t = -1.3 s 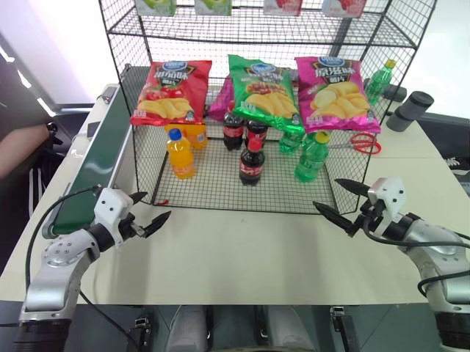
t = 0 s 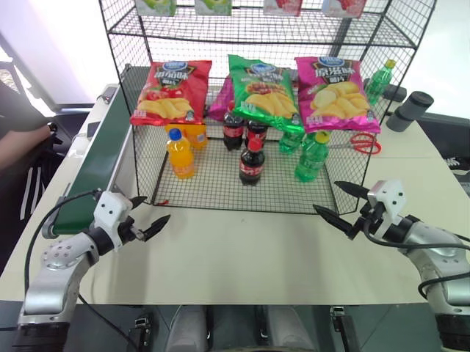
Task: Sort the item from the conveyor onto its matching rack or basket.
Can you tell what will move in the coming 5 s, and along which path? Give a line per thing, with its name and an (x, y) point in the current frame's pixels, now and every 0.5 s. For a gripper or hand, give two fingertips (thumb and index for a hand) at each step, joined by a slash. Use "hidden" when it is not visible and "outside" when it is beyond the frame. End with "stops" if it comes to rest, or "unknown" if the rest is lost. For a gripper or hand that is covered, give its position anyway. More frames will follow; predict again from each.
cola bottle with red cap: (252, 163) (252, 163) (252, 163) (223, 175) (141, 101) (105, 59) (121, 68) (111, 85) (100, 105) (87, 127) (70, 158)
left gripper: (148, 197)/(171, 214) (148, 195)/(172, 212) (148, 194)/(173, 210) (150, 190)/(174, 207) (147, 194)/(171, 210) (135, 191)/(161, 206) (93, 181)/(126, 189) (54, 179)/(91, 177) (54, 180)/(91, 176) stops
right gripper: (312, 205)/(333, 182) (307, 204)/(328, 181) (303, 202)/(323, 180) (302, 202)/(323, 180) (307, 203)/(330, 182) (306, 201)/(329, 180) (289, 200)/(309, 177) (260, 211)/(277, 184) (240, 222)/(255, 191) (231, 224)/(246, 193) (229, 224)/(244, 193)
human hand: outside (59, 171)/(77, 159) (248, 150)/(265, 155) (213, 164)/(222, 149) (124, 85)/(136, 77) (86, 37)/(99, 34) (88, 52)/(101, 47) outside outside outside outside

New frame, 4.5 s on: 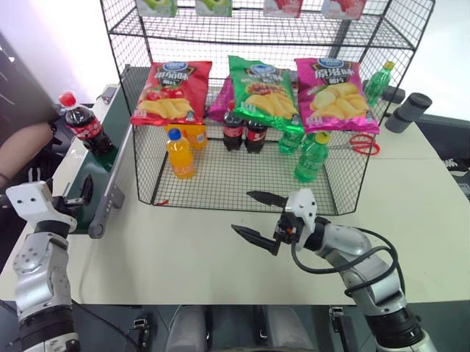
cola bottle with red cap: (87, 127) (70, 158) (55, 172) (120, 182) (201, 195) (246, 205) (260, 177) (251, 166) (246, 159) stops
left gripper: (52, 177)/(90, 174) (51, 180)/(89, 174) (46, 180)/(85, 175) (112, 185)/(147, 193) (197, 193)/(217, 217) (248, 198)/(253, 232) (198, 201)/(216, 224) (188, 195)/(209, 216) (185, 191)/(209, 210) (172, 189)/(196, 206) (151, 191)/(175, 208)
right gripper: (231, 224)/(246, 193) (229, 224)/(244, 193) (228, 224)/(244, 193) (228, 218)/(243, 185) (227, 214)/(241, 184) (225, 215)/(241, 188) (241, 180)/(264, 166) (234, 166)/(257, 157) (229, 156)/(256, 150) (259, 176)/(285, 162) (292, 197)/(315, 175)

